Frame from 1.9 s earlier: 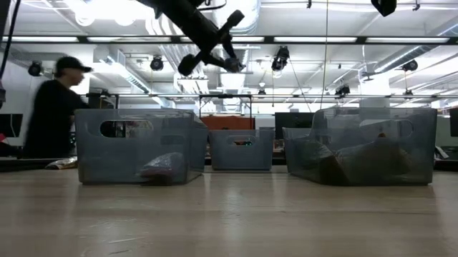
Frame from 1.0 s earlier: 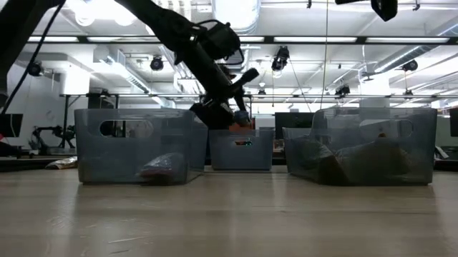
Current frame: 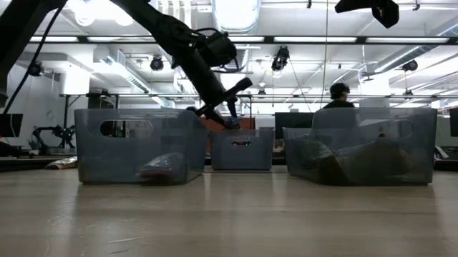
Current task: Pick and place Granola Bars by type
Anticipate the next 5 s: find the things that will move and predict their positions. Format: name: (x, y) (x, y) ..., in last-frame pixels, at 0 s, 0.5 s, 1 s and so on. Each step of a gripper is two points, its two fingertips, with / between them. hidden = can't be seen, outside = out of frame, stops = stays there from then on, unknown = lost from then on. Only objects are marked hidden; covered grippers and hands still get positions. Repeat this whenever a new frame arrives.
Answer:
blue-wrapped granola bar: (232, 124) (230, 125) (228, 126) (228, 126) (225, 154) (224, 160) stops
robot's left gripper: (232, 129)/(237, 127) (231, 131)/(235, 129) (228, 133)/(232, 131) (228, 133)/(232, 131) (225, 135)/(236, 129) (224, 136)/(237, 129) (225, 136)/(237, 129) (229, 134)/(235, 131) (229, 130)/(229, 130) (226, 86)/(226, 86) (220, 27)/(220, 27)

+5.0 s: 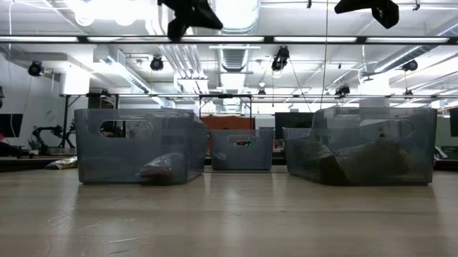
robot's left gripper: (220, 27)/(220, 27) (220, 8)/(220, 8) outside outside outside stops
robot's right gripper: (335, 12)/(335, 12) (330, 3)/(330, 3) outside outside (306, 7)/(306, 7) (332, 36)/(333, 37) (338, 53)/(354, 57) (324, 59)/(348, 65) (321, 80)/(346, 84) (332, 104)/(355, 104) (338, 142)/(362, 143)

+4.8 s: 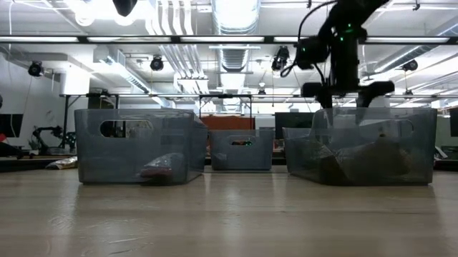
purple-wrapped granola bar: hidden hidden hidden hidden hidden hidden hidden (339, 119) (321, 101) (292, 82) (269, 79)
robot's right gripper: (332, 127)/(356, 128) (342, 155)/(367, 156) (336, 158)/(359, 162) (337, 167)/(359, 170) (341, 169)/(359, 171) (351, 170)/(358, 171) (351, 165)/(356, 165) (341, 136)/(345, 137) (314, 102)/(317, 104) (286, 70)/(289, 72) (260, 79)/(263, 81)

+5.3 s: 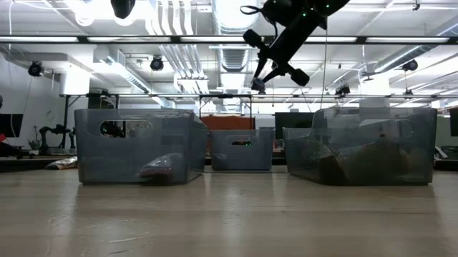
purple-wrapped granola bar: (258, 86) (253, 101) (252, 122) (252, 128) (253, 129) (256, 131) (258, 133) (258, 133) (258, 133) (255, 156) (254, 161)
robot's right gripper: (252, 85)/(255, 87) (246, 103)/(249, 105) (245, 126)/(248, 128) (246, 130)/(249, 132) (245, 130)/(248, 131) (249, 132)/(252, 134) (252, 134)/(255, 135) stops

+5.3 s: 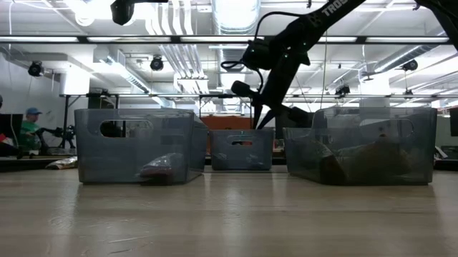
robot's left gripper: (168, 0)/(168, 0) (168, 1)/(168, 1) (168, 1)/(168, 1) (168, 1)/(168, 1) (168, 1)/(168, 1) (168, 4)/outside (158, 23)/(164, 11) (145, 47)/(156, 40) (126, 70)/(140, 69) (110, 91)/(124, 94) (95, 124)/(109, 128)
robot's right gripper: (253, 134)/(253, 134) (250, 119)/(250, 119) (255, 77)/(255, 77) (277, 34)/(277, 34) (294, 19)/(294, 19) (295, 22)/(295, 22) (295, 23)/(295, 23) (297, 25)/(297, 25) (303, 30)/(303, 30) (305, 34)/(305, 34) (308, 42)/(308, 42)

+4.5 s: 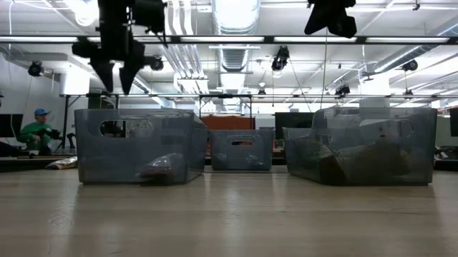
silver-wrapped granola bar: hidden hidden hidden hidden hidden hidden hidden hidden hidden (146, 132) (182, 96)
robot's left gripper: (110, 91)/(124, 94) (95, 124)/(109, 128) (97, 141)/(112, 144) (97, 151)/(112, 153) (98, 157)/(114, 158) (93, 163)/(109, 163) (94, 165)/(108, 165) (98, 166)/(104, 166) (108, 159)/(114, 159) (144, 130)/(150, 128) (179, 99)/(183, 96)
robot's right gripper: (305, 34)/(305, 34) (308, 42)/(308, 42) stops

